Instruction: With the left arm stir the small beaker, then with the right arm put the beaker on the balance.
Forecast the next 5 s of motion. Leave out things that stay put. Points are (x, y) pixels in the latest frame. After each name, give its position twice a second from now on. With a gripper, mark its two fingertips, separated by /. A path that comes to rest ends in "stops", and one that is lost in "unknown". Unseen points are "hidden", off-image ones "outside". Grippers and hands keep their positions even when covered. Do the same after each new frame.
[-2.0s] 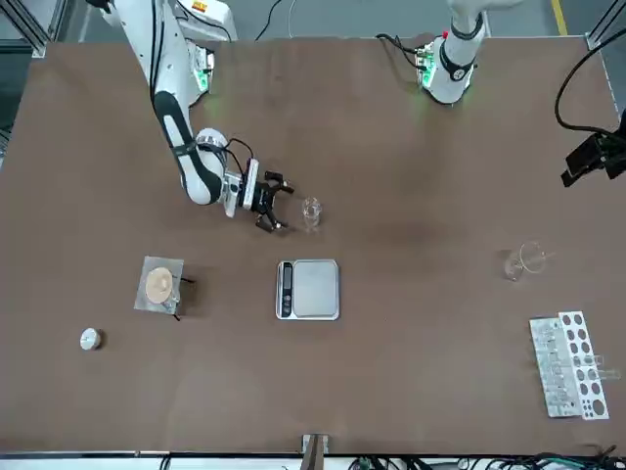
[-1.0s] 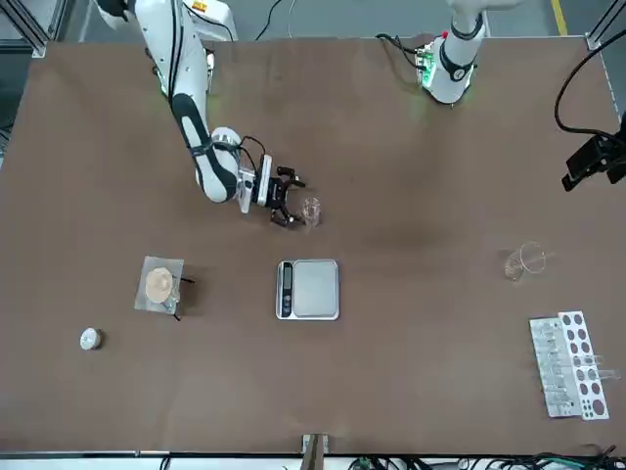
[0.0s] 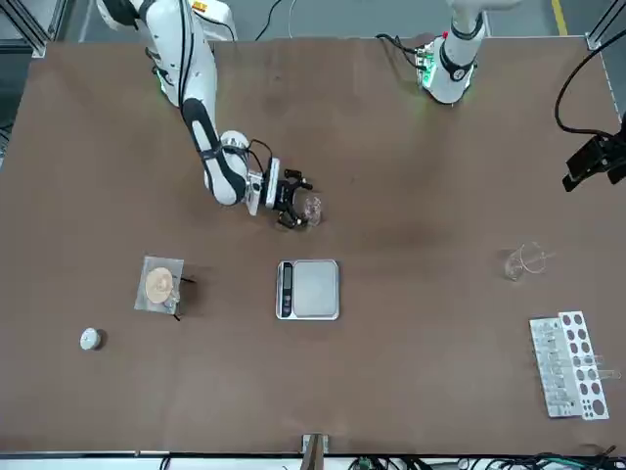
small glass beaker: (312, 213) (312, 213) (312, 213) (311, 214) (311, 217) (310, 228) (308, 248) (304, 268) (302, 284) (301, 295) (301, 298)
left gripper: (313, 187)/(309, 223) (317, 190)/(312, 224) (319, 196)/(314, 226) (319, 203)/(314, 227) (317, 208)/(313, 231) (317, 218)/(313, 241) (315, 238)/(309, 261) (311, 258)/(304, 283) (310, 274)/(302, 299) (309, 283)/(300, 309) (309, 284)/(298, 313)

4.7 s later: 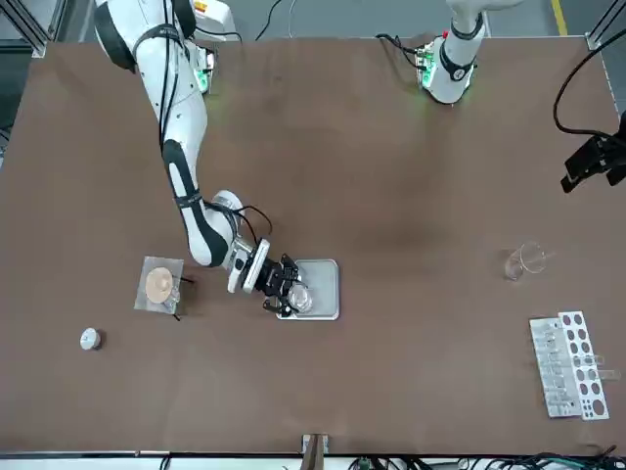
left gripper: (308, 286)/(298, 312) (309, 283)/(298, 314) (309, 280)/(296, 315) (306, 279)/(293, 316) (299, 274)/(285, 313) (290, 265)/(275, 307) (278, 265)/(254, 302) (271, 263)/(246, 299) (261, 250)/(234, 282) (232, 240)/(201, 260) (192, 237)/(156, 249)

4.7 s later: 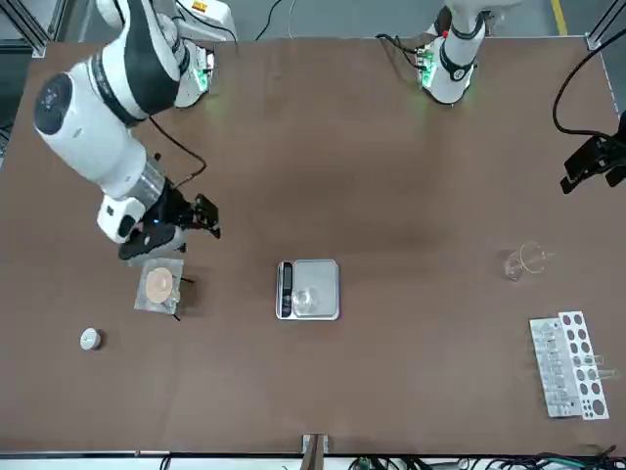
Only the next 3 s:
left gripper: (219, 237)/(185, 251) (175, 236)/(137, 248) (130, 236)/(88, 244) (93, 230)/(49, 237) (86, 208)/(43, 213) (80, 189)/(37, 193) (72, 194)/(25, 196)

